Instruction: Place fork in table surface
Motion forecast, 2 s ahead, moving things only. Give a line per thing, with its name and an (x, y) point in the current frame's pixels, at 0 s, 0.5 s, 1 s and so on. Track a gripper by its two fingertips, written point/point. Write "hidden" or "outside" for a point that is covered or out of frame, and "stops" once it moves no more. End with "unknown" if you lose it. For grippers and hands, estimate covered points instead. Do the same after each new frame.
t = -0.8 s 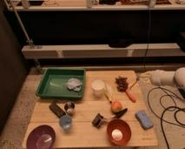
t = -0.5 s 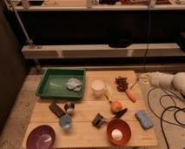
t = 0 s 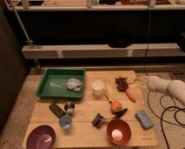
metal fork: (133, 82) (133, 83) (132, 86) (129, 91) (130, 93)
bunch of dark red grapes: (122, 84) (121, 84) (120, 85) (116, 89) (117, 90)
robot's right gripper: (139, 79)/(139, 78) (138, 82)/(138, 80) (139, 86)/(139, 84) (137, 93)/(138, 82) (137, 97)/(139, 80)

